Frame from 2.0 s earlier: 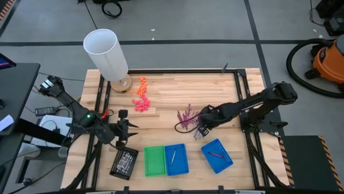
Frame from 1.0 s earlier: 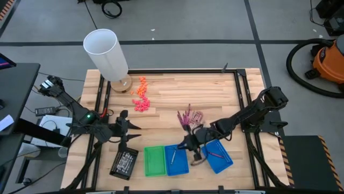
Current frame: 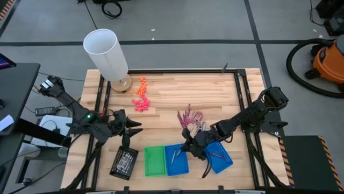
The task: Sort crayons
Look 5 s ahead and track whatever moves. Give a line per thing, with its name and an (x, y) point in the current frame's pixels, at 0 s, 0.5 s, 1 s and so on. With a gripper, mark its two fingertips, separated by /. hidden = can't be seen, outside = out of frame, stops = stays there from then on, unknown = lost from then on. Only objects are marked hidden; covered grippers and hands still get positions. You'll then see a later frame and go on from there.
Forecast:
gray crayon: (180, 151) (179, 157) stops
robot's left gripper: (142, 124)/(143, 129) (151, 129)/(151, 134) (152, 129)/(152, 134) (153, 122)/(154, 128) (157, 114)/(158, 119) (160, 110)/(161, 115) stops
robot's right gripper: (182, 151)/(180, 149) (180, 143)/(178, 141) (179, 129)/(178, 126) (181, 118)/(181, 115) (187, 114)/(187, 110) (189, 106)/(189, 103) (197, 119)/(198, 115) (193, 128)/(191, 124) (192, 132)/(190, 128) (192, 130)/(190, 126) (193, 128)/(191, 125)

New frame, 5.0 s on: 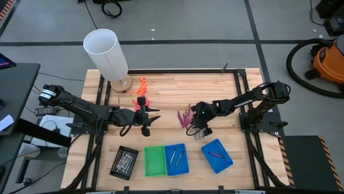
gray crayon: (201, 131) (201, 131) (201, 131) (199, 131) hidden (178, 153) (175, 156) stops
gray crayon: hidden hidden hidden (209, 131) (213, 132) (216, 132) stops
robot's left gripper: (160, 110)/(161, 116) (160, 110)/(161, 116) (160, 110)/(161, 116) (160, 110)/(161, 116) (160, 106)/(161, 111) (160, 105)/(162, 109) (156, 122)/(157, 127) (154, 129)/(155, 134) (155, 123)/(156, 128) (156, 118)/(157, 124) (156, 118)/(156, 123)
robot's right gripper: (193, 128)/(191, 125) (194, 129)/(192, 126) (192, 128)/(192, 126) (188, 129)/(187, 128) (182, 143)/(181, 142) (178, 154)/(176, 153) (176, 157)/(174, 156) (176, 155)/(173, 152) (185, 133)/(183, 129) (201, 126)/(202, 122) (213, 128)/(214, 125)

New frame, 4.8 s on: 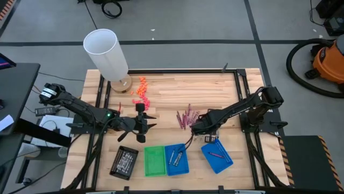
gray crayon: (217, 131) hidden hidden hidden hidden hidden hidden (197, 133) (189, 139) (176, 148) (171, 153)
robot's left gripper: (156, 118)/(156, 123) (156, 118)/(156, 123) (157, 125)/(156, 130) (156, 128)/(155, 133) (155, 128)/(154, 133) (155, 128)/(154, 133) (155, 129)/(154, 134) (154, 131)/(153, 136) (152, 143)/(150, 149) stops
robot's right gripper: (210, 129)/(210, 126) (218, 126)/(220, 123) (218, 130)/(223, 126) (213, 130)/(217, 126) (215, 128)/(219, 124) (226, 133)/(229, 128) (225, 131)/(225, 130) (215, 129)/(216, 128) (187, 139)/(188, 137) (176, 150)/(176, 148) (171, 153)/(170, 151)

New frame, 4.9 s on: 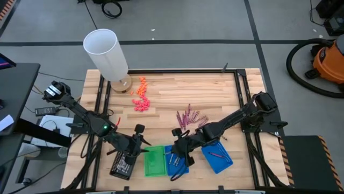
gray crayon: (198, 131) (198, 131) (198, 131) hidden hidden hidden hidden hidden (177, 150) stops
robot's right gripper: (171, 153)/(171, 151) (173, 155)/(172, 154) (179, 154)/(177, 151) (189, 140)/(187, 137) (195, 135)/(194, 131) (195, 134)/(195, 132) (187, 135)/(187, 133) (178, 152)/(178, 150) (175, 154)/(174, 153) (179, 149)/(177, 145) (192, 140)/(191, 135)

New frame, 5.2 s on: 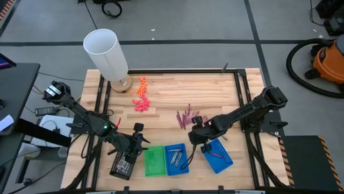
robot's right gripper: (195, 139)/(194, 134) (197, 139)/(196, 135) (197, 139)/(196, 135) (197, 138)/(196, 136) (188, 140)/(187, 139) (175, 156)/(174, 154) (176, 156)/(175, 153) (183, 143)/(182, 138) (202, 132)/(201, 127) (216, 129)/(216, 125) (221, 136)/(225, 130)

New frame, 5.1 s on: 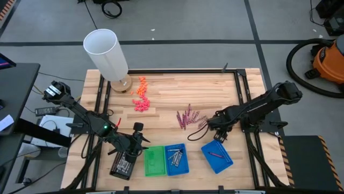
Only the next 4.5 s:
robot's right gripper: (222, 136)/(225, 131) (221, 134)/(224, 129) (220, 134)/(224, 129) (219, 137)/(223, 132) (220, 134)/(221, 133) (218, 131)/(218, 131) (218, 130)/(220, 128) (220, 134)/(222, 130) (222, 135)/(224, 132) (220, 130)/(220, 130)

